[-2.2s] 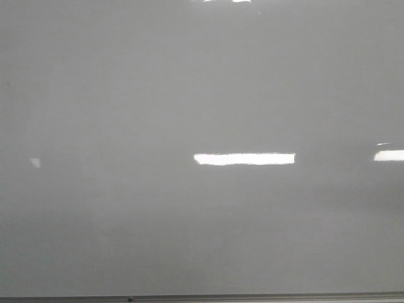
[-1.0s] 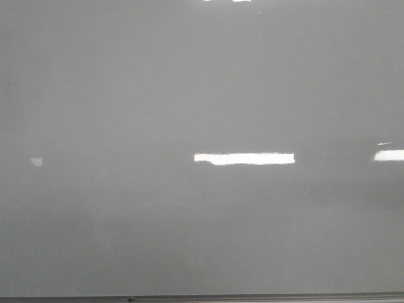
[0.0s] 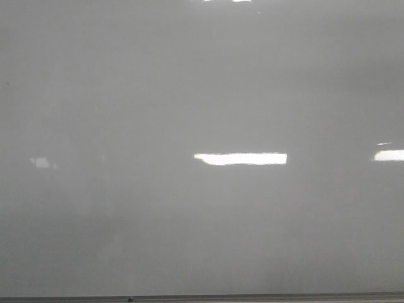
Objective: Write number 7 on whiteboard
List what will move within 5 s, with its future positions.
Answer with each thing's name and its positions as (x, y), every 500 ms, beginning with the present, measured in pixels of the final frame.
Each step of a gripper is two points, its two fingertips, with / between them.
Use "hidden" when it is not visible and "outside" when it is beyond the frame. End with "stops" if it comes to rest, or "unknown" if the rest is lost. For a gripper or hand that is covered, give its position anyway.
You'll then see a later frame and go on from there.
whiteboard marker with taped red piece: hidden hidden hidden hidden hidden hidden hidden hidden (10, 11) (105, 75) (145, 102)
left gripper: outside outside outside outside outside outside outside outside outside (70, 113)/(84, 99) (107, 141)/(122, 127)

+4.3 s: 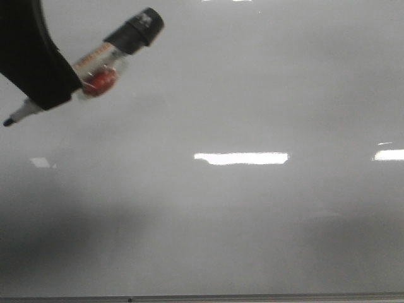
whiteboard marker with taped red piece: (92, 66) (131, 93) (171, 121) (186, 130) (230, 107) (310, 55) (292, 29) (257, 31) (258, 61) (268, 105) (259, 93)
left gripper: (58, 104)/(72, 89) (94, 131)/(109, 117) (131, 159)/(146, 145) (146, 169)/(161, 156) (98, 128)/(115, 112) (21, 56)/(39, 34) outside outside outside outside outside
right gripper: outside outside (222, 140)/(215, 104) (222, 130)/(213, 104) (268, 103)/(255, 81) (351, 49)/(334, 32) (324, 27)/(312, 11) (279, 31)/(270, 18) (278, 63)/(269, 50) (291, 107)/(281, 94) (291, 95)/(277, 78)

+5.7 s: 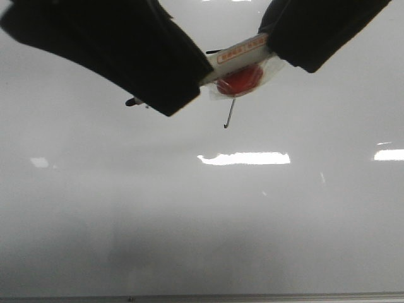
whiteboard marker with taped red piece: (231, 63) (223, 63) (215, 63) hidden hidden hidden hidden hidden hidden hidden hidden
left gripper: (184, 104)/(200, 78) (178, 109)/(193, 87) (172, 114)/(185, 97) outside outside outside outside outside outside outside outside
right gripper: (287, 61)/(265, 33) (312, 50)/(286, 23) (336, 40)/(307, 13) outside outside outside outside outside outside outside outside

